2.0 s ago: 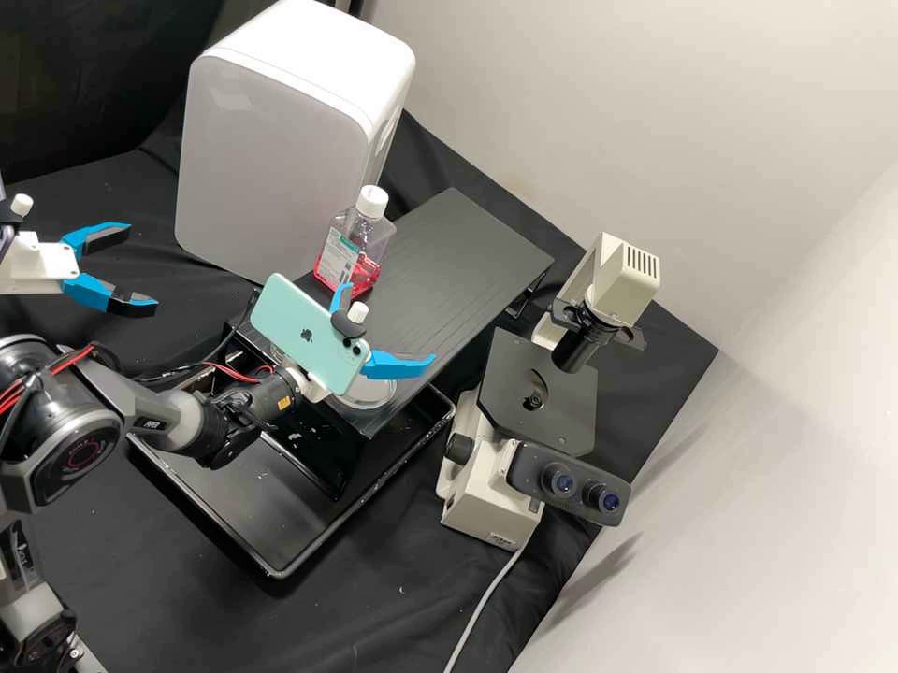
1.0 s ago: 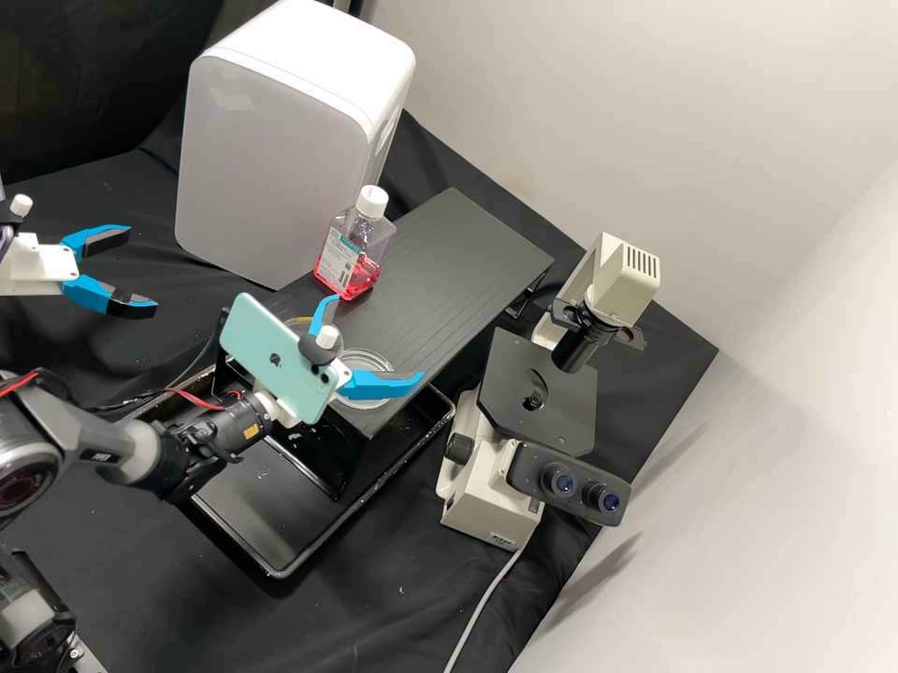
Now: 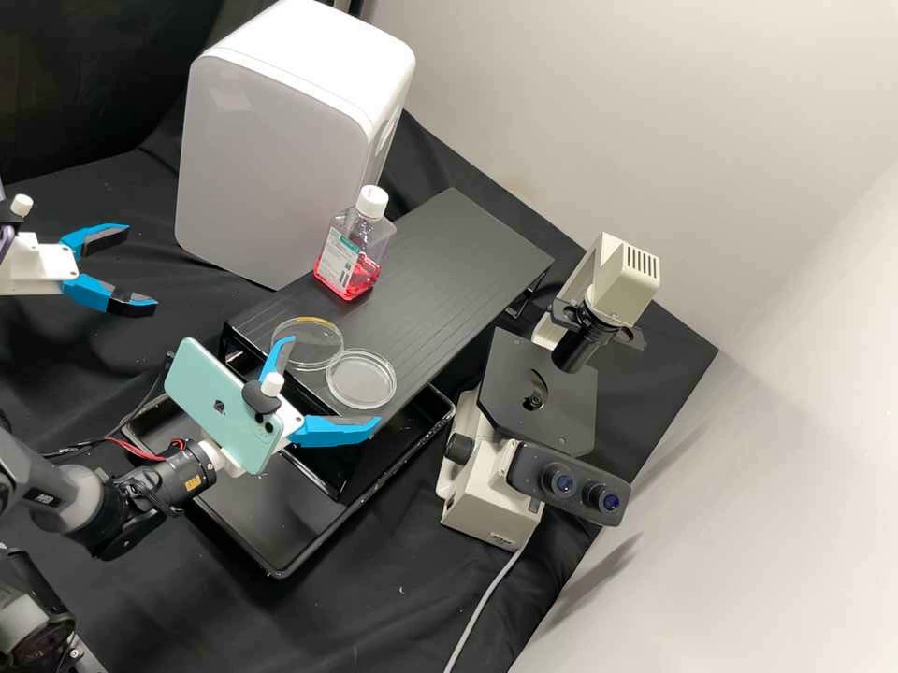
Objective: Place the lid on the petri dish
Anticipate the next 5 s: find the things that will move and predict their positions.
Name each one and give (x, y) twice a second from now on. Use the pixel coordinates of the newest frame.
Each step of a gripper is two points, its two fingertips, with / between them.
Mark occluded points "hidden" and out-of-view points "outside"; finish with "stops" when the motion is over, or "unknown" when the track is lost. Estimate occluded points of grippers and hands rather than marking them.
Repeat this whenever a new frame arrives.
clear petri dish with yellow mark: (307, 342) (308, 340) (310, 338) (310, 339) (310, 341) (310, 341) (310, 341) (319, 340) (326, 340) (329, 340) (333, 341)
right gripper: (295, 336)/(380, 418) (298, 334)/(384, 414) (302, 333)/(389, 415) (307, 332)/(393, 417) (303, 329)/(388, 414) (286, 326)/(374, 404) (270, 323)/(361, 395) (285, 334)/(371, 414) (296, 339)/(378, 425) (302, 336)/(382, 426) (308, 334)/(386, 426)

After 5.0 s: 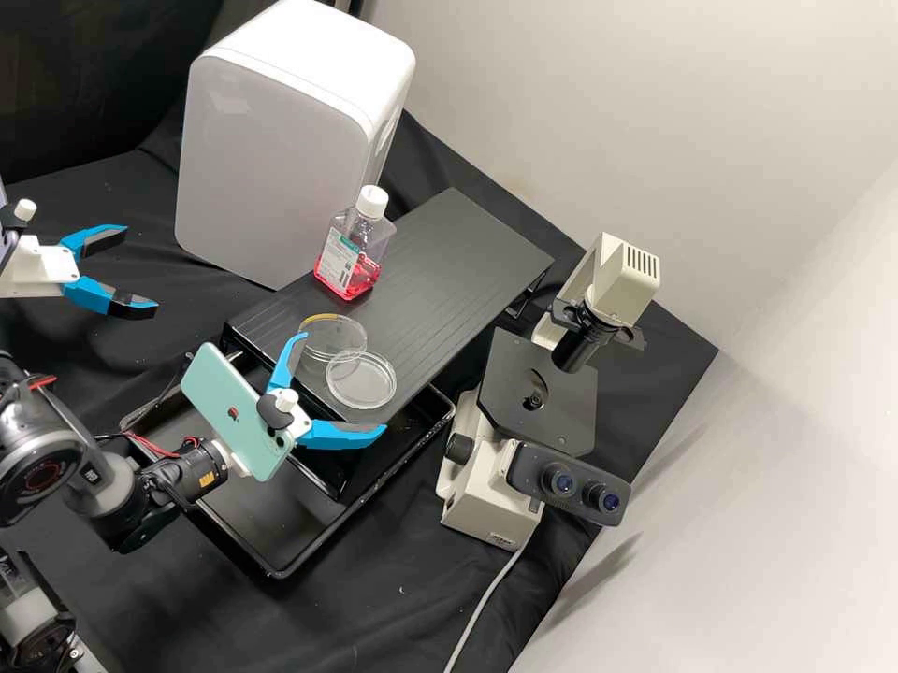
clear petri dish with yellow mark: (333, 341) (338, 338) (343, 336) (346, 334) stops
right gripper: (307, 334)/(386, 426) (314, 333)/(388, 420) (320, 332)/(390, 413) (329, 337)/(387, 404) (334, 340)/(383, 397) (335, 339)/(381, 393) (328, 334)/(377, 388) (312, 324)/(375, 388) (292, 316)/(375, 390) (291, 316)/(378, 392) (306, 318)/(393, 398)

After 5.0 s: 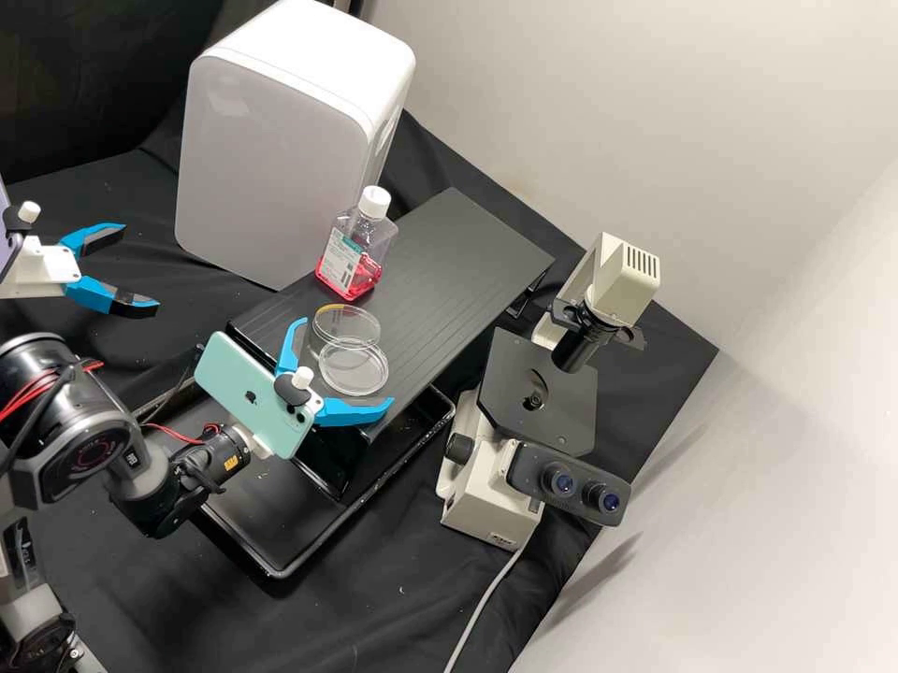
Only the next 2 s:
right gripper: (306, 318)/(393, 398) (311, 321)/(395, 398) (316, 323)/(397, 397) (328, 330)/(397, 396) (342, 336)/(397, 394)

